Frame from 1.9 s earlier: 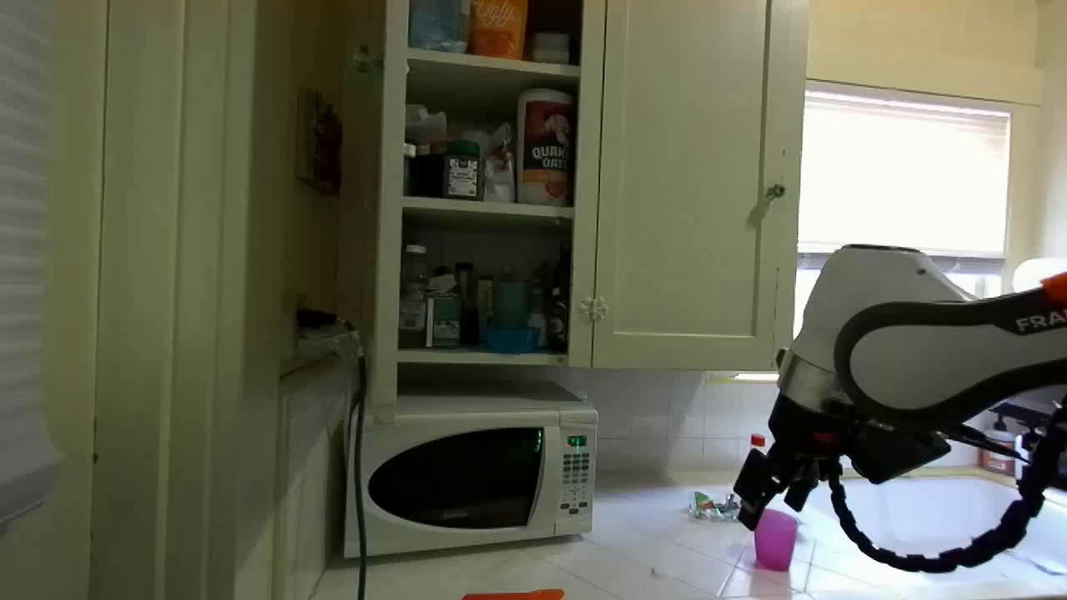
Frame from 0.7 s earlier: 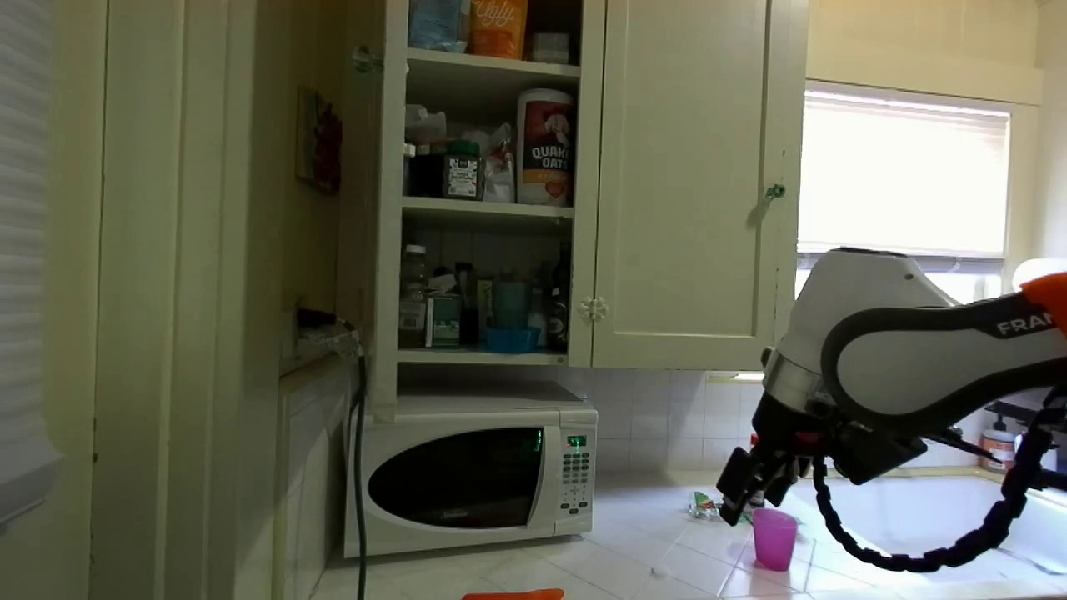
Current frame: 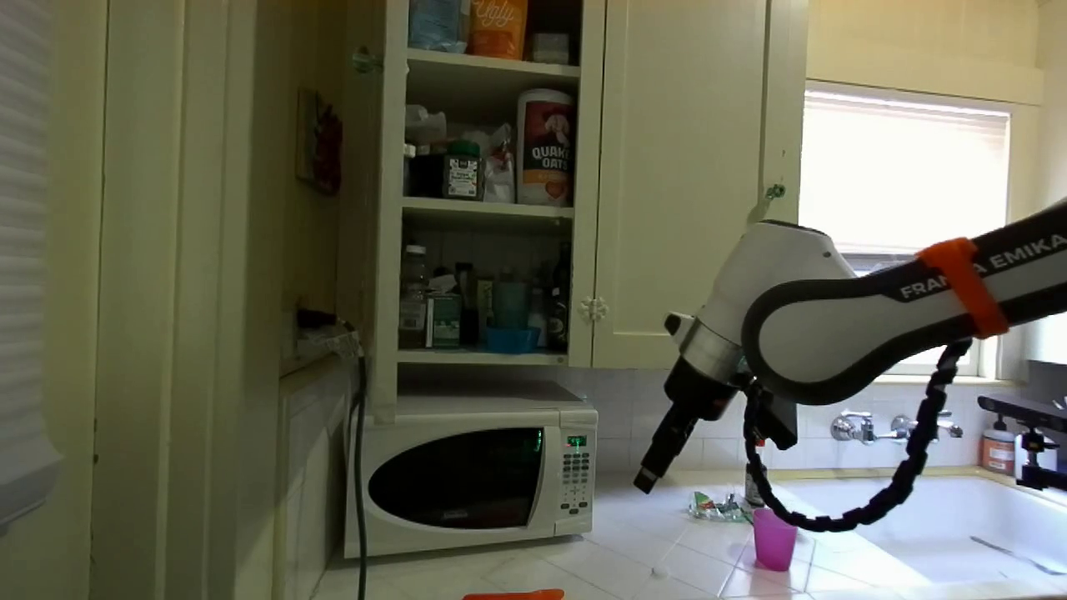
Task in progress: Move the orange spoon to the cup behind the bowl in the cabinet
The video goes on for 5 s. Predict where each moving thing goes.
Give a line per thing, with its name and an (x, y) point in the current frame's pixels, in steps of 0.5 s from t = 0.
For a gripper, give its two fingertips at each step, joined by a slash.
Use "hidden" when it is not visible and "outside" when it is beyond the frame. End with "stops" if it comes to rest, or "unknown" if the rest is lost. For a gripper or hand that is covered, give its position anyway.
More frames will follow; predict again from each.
gripper: (659, 453)/(642, 486) (607, 454)/(608, 489) (551, 490)/(543, 526) (542, 501)/(531, 536) (527, 511)/(517, 549) (509, 540)/(499, 582) (506, 567)/outside (502, 557)/(490, 596) (500, 563)/outside (499, 573)/outside (499, 587)/(496, 598)

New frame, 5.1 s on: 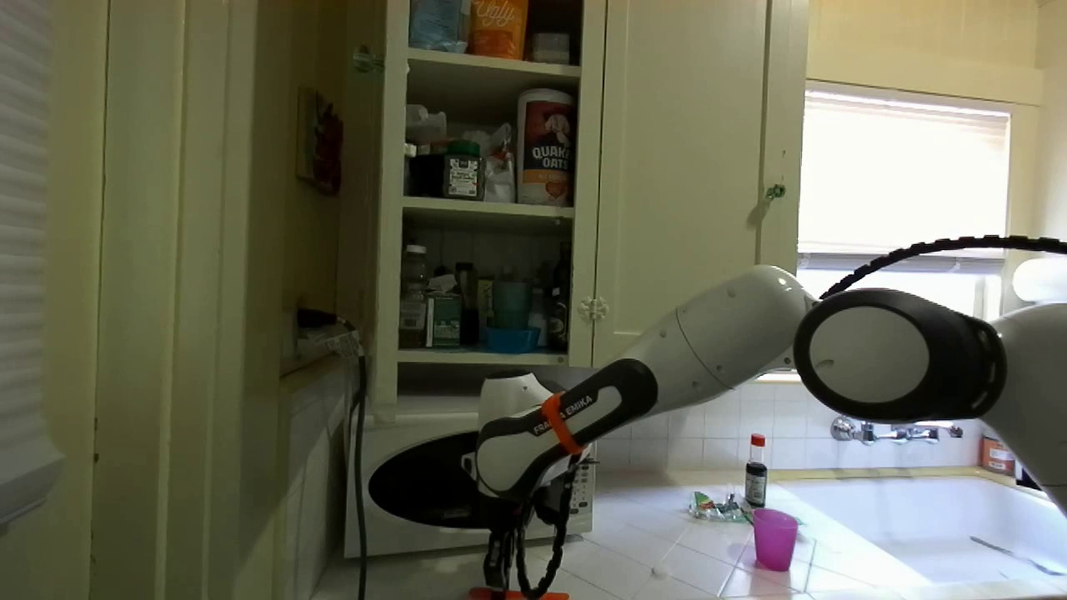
orange plastic spoon: (518, 595) (518, 573) (509, 542) (537, 487) (548, 395) (583, 306) (591, 262) (587, 188) (572, 145) (541, 149) (525, 162)
gripper: (501, 588)/(499, 598) (498, 564)/(495, 573) (491, 528)/(486, 534) (525, 473)/(519, 475) (544, 375)/(536, 373) (588, 285)/(579, 281) (599, 266)/(589, 262) (612, 176)/(602, 171) (574, 117)/(564, 114) (546, 132)/(536, 131) (526, 152)/(516, 150)

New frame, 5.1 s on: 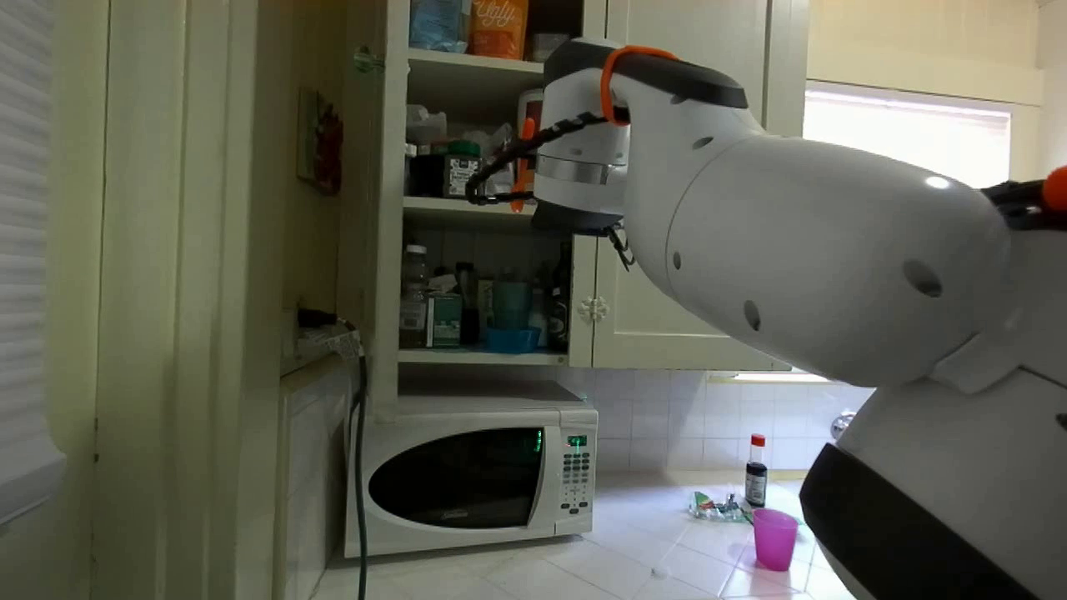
orange plastic spoon: (523, 165) (523, 165) hidden hidden hidden hidden (473, 188) (473, 212) hidden hidden hidden
gripper: (527, 155)/(517, 152) (527, 156)/(517, 154) (515, 191)/(505, 191) (518, 213)/(508, 213) (507, 218)/(497, 219) (472, 181)/(463, 185) (453, 186)/(444, 192) (450, 217)/(442, 224) (471, 240)/(464, 247) (477, 239)/(470, 246) (474, 220)/(467, 229)

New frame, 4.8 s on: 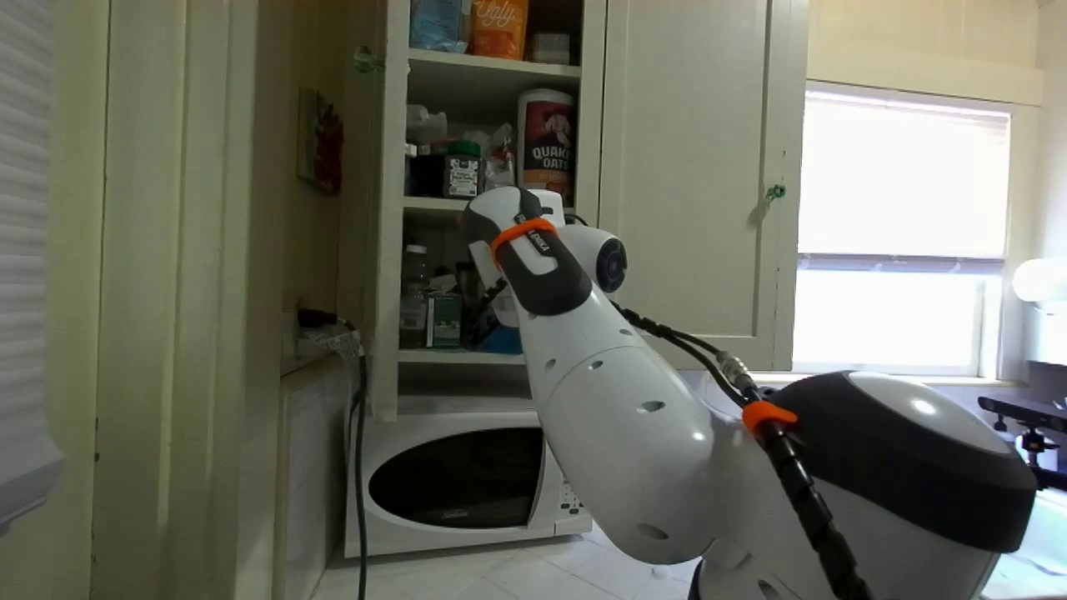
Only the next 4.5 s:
orange plastic spoon: hidden (485, 208) (483, 227) (489, 240) (494, 253) hidden hidden hidden hidden hidden
gripper: (476, 236)/(469, 244) (467, 211)/(460, 219) (465, 227)/(459, 236) (467, 246)/(461, 254) (478, 254)/(473, 262) (489, 261)/(483, 269) (512, 267)/(504, 274) (530, 263)/(502, 279) (548, 227)/(508, 245) (564, 247)/(520, 255)

